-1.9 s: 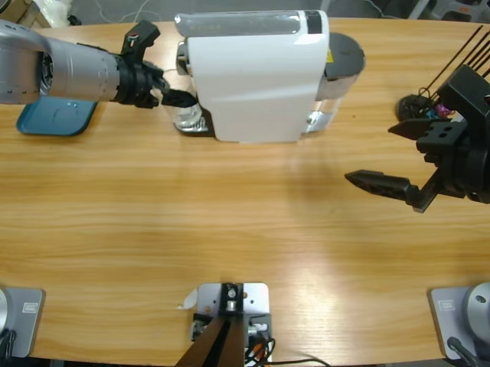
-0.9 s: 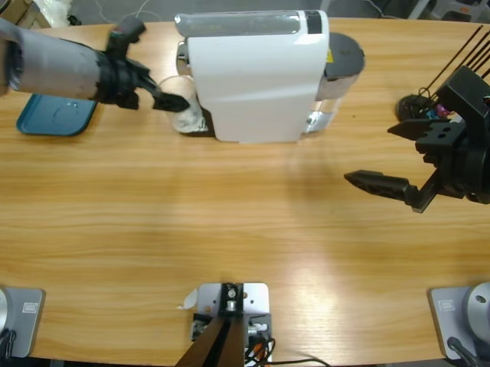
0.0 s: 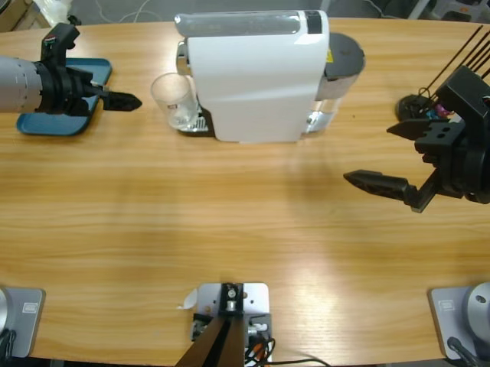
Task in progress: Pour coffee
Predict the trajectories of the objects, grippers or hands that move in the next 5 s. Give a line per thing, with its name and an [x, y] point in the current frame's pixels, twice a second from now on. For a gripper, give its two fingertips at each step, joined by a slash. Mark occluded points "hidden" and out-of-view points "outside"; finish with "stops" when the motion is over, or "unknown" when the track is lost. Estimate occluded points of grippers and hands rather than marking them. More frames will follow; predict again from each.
robot's left gripper: [92, 89]/[130, 103] [111, 94]/[148, 102] [121, 82]/[157, 89] [97, 78]/[135, 85] [11, 105]/[50, 125] [8, 117]/[45, 139] [10, 117]/[46, 139] stops
robot's right gripper: [363, 175]/[404, 131] [363, 176]/[404, 131] [363, 176]/[404, 131] [363, 176]/[404, 132] [394, 137]/[396, 135] outside outside outside [308, 6]/[308, 6] [317, 2]/[317, 2] outside

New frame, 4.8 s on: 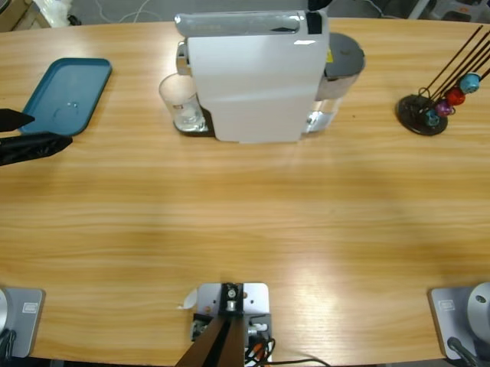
robot's left gripper: [12, 118]/[47, 141] [12, 118]/[47, 142] [12, 118]/[47, 142] [13, 118]/[47, 142] [14, 118]/[48, 142] [14, 118]/[48, 143] [14, 118]/[48, 143] [14, 118]/[48, 143] [14, 117]/[49, 143] [23, 118]/[54, 146] [12, 107]/[39, 146]
robot's right gripper: [321, 2]/[321, 2] outside outside [321, 7]/[321, 7] outside [323, 2]/[323, 2] [318, 1]/[318, 1] [322, 7]/[322, 7] outside [400, 149]/[439, 102] [391, 191]/[424, 137]

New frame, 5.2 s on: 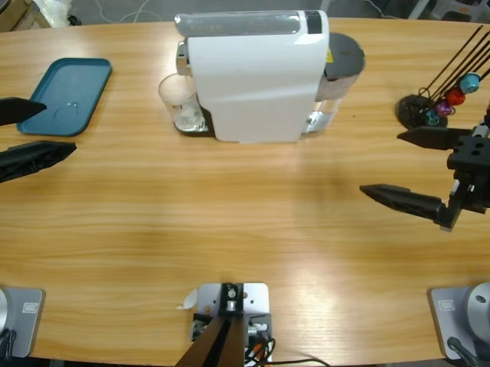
robot's left gripper: [19, 108]/[44, 150] [20, 111]/[47, 151] [20, 111]/[47, 151] [21, 112]/[48, 151] [28, 114]/[55, 153] [28, 115]/[56, 153] [28, 115]/[56, 153] [33, 117]/[61, 154] [34, 117]/[61, 154] [44, 114]/[73, 150] [120, 84]/[152, 112]

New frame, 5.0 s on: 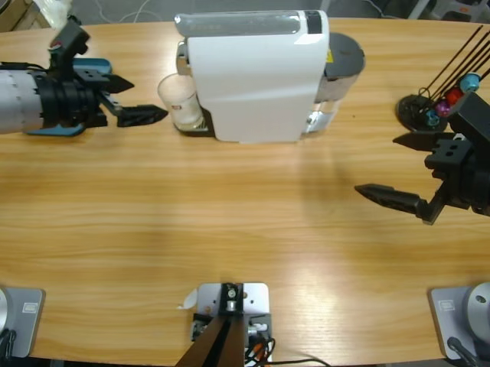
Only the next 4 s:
clear glass cup: [181, 102] [181, 102] [181, 100] [176, 99] [80, 67] [66, 75] [52, 84] stops
robot's left gripper: [120, 84]/[152, 112] [147, 75]/[178, 103] [174, 87]/[181, 94] [173, 91]/[176, 93] [75, 56]/[80, 58] [34, 79]/[46, 78] [26, 83]/[62, 78] outside/[9, 57] [73, 125]/[105, 159]

